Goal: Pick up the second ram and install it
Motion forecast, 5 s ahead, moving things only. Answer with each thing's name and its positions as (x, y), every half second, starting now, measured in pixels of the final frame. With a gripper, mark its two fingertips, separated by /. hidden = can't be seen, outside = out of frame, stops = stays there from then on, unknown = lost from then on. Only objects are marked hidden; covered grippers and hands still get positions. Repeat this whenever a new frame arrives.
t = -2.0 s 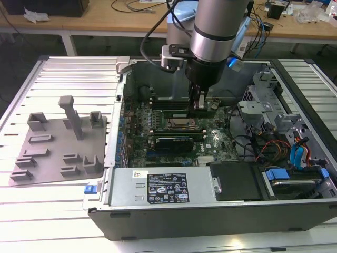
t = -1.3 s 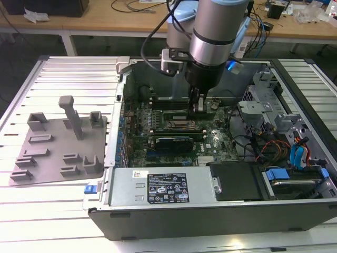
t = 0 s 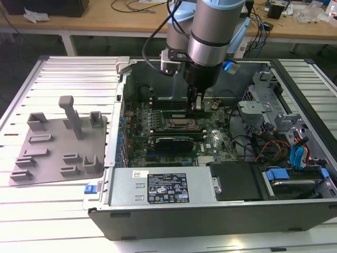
green RAM stick: (187, 115) (187, 116) (186, 118) (183, 122) (181, 125) (180, 126) (180, 128) stops
gripper: (188, 117)/(188, 117) (188, 118)/(188, 119) (186, 119)/(186, 120) (183, 124)/(183, 125) (181, 127)/(181, 128) (181, 128)/(181, 129) (180, 129)/(181, 130) stops

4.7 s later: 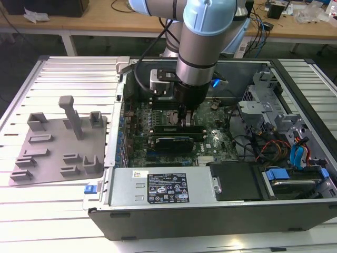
gripper: (180, 131)/(180, 131) (180, 131)/(180, 131) (180, 131)/(180, 131) (180, 131)/(180, 131) (180, 131)/(180, 132) (180, 132)/(180, 133) (180, 131)/(180, 134) (181, 123)/(181, 125) (182, 120)/(182, 120) (182, 118)/(182, 118) (192, 120)/(192, 120)

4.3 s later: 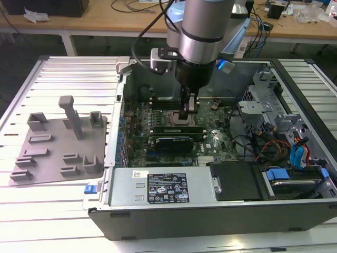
gripper: (182, 119)/(182, 119) (185, 118)/(185, 118) (198, 122)/(198, 122) (198, 129)/(198, 129) (197, 130)/(197, 130) (193, 128)/(193, 128) (181, 128)/(181, 128) (169, 128)/(169, 128) (167, 130)/(167, 130) (168, 128)/(168, 128) (179, 128)/(179, 128)

